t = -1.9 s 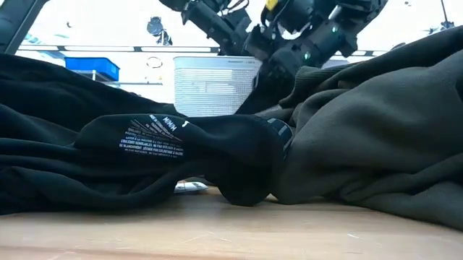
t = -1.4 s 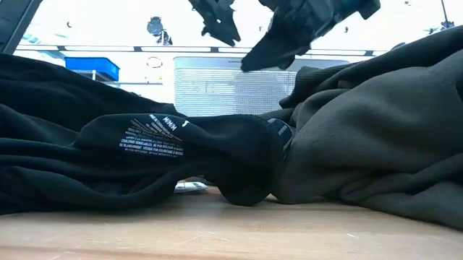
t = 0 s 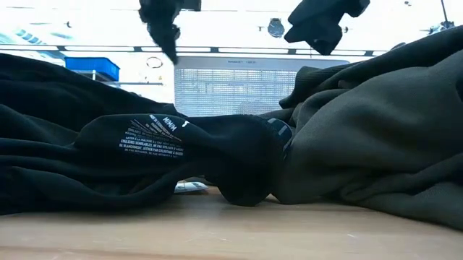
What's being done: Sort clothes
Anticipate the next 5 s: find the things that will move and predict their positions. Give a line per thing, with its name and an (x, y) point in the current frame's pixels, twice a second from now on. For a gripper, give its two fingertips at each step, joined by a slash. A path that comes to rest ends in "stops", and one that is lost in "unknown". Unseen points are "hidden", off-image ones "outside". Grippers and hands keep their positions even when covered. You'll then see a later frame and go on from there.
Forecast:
plain black garment: (61, 103) (59, 112) (56, 121) (55, 120) stops
left gripper: (175, 64)/(178, 59) (104, 95)/(111, 92) (33, 126)/(43, 124) (64, 124)/(78, 122) (96, 121)/(113, 119) (86, 134)/(100, 133) (110, 103)/(118, 103) (159, 33)/(163, 32) outside outside outside
right gripper: (284, 38)/(288, 42) (281, 41)/(284, 45) (278, 45)/(281, 48) (277, 54)/(280, 57) (275, 63)/(279, 66) (275, 67)/(280, 71) (283, 75)/(288, 78) (301, 48)/(306, 52) outside outside outside

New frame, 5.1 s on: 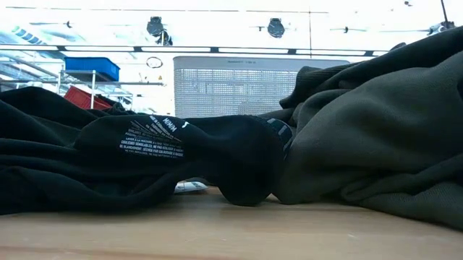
beige shorts: hidden (438, 18) (383, 29) (373, 30) (373, 32) (365, 32) (257, 42) (148, 52) (184, 60) (212, 67) (204, 70)
black underwear with white print: (145, 162) (145, 162) (135, 158) (136, 158) (136, 158) (136, 158) (136, 158) (136, 158) (136, 158) (136, 159) (137, 166)
olive green sweater: (380, 134) (378, 130) (365, 121) (365, 123) (365, 124) (365, 126) (365, 129) (365, 131) stops

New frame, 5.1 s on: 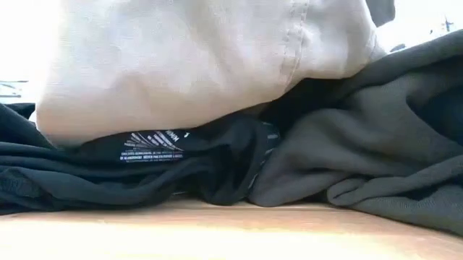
beige shorts: (203, 71) (198, 70) (195, 70) (193, 72) (208, 70) (227, 66) (217, 72) (207, 77) (204, 80) (205, 81) (201, 82)
olive green sweater: (367, 134) (367, 134) (367, 134) (367, 134) (370, 137) (374, 142) stops

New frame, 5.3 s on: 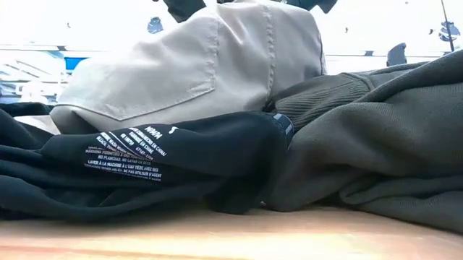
beige shorts: (199, 82) (190, 82) (184, 86) (180, 92) (177, 97) (174, 103) (174, 106) (170, 101) (162, 86) (139, 89) (137, 93)
left gripper: (194, 45)/(201, 43) (177, 59)/(184, 58) (168, 81)/(176, 81) (163, 99)/(171, 99) (160, 112)/(168, 112) (158, 126)/(165, 126) (159, 130)/(166, 130) (159, 113)/(166, 113) (157, 67)/(164, 67) (112, 72)/(121, 72) (98, 93)/(115, 91)
right gripper: (268, 14)/(272, 18) (264, 10)/(268, 14) (250, 13)/(254, 17) (246, 21)/(250, 25) (248, 33)/(252, 37) (250, 45)/(255, 48) (253, 46)/(258, 50) (259, 48)/(265, 53) (266, 52)/(272, 57) stops

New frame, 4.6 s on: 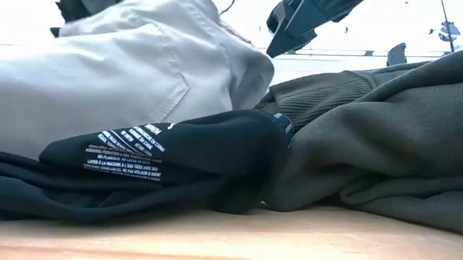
beige shorts: (134, 90) (137, 94) (137, 91) (137, 96) (132, 100) (129, 96) (127, 90) (134, 82) (140, 69) (151, 55) (175, 38)
black underwear with white print: (143, 168) (143, 168) (143, 168) (143, 168) (143, 168) (145, 170) (147, 173) (155, 177) (159, 178) stops
left gripper: (101, 76)/(110, 76) (98, 97)/(116, 95) (122, 79)/(143, 77) (129, 93)/(152, 91) (142, 112)/(161, 112) (145, 113)/(160, 113) (145, 110)/(156, 109) (147, 84)/(155, 84) outside outside outside
right gripper: (266, 53)/(273, 58) (266, 53)/(273, 58) (266, 53)/(273, 58) (269, 55)/(275, 60) (276, 61)/(281, 66) (277, 61)/(283, 66) (277, 59)/(283, 64) (277, 58)/(286, 62) (287, 63)/(304, 56) (294, 65)/(313, 55) (291, 63)/(302, 62)

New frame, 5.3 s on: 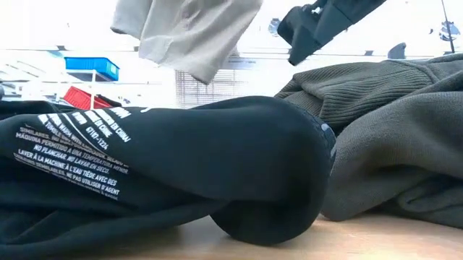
beige shorts: (190, 27) (198, 30) (266, 42) (254, 52) (228, 65) (231, 90) (235, 100) stops
left gripper: outside outside (252, 3)/(255, 1) (238, 23)/(241, 18) (208, 46)/(213, 42) (223, 80)/(231, 77) (212, 95)/(226, 93) (206, 78)/(219, 76) (199, 54)/(209, 53) (173, 40)/(183, 38) (147, 26)/(157, 23)
right gripper: (289, 61)/(295, 66) (286, 60)/(311, 39) (301, 74)/(331, 61) (327, 82)/(353, 82) (310, 83)/(331, 83) (308, 81)/(319, 82) (320, 83)/(327, 85) (320, 83)/(327, 85) (320, 79)/(327, 81) (320, 59)/(327, 60) (320, 39)/(327, 40)

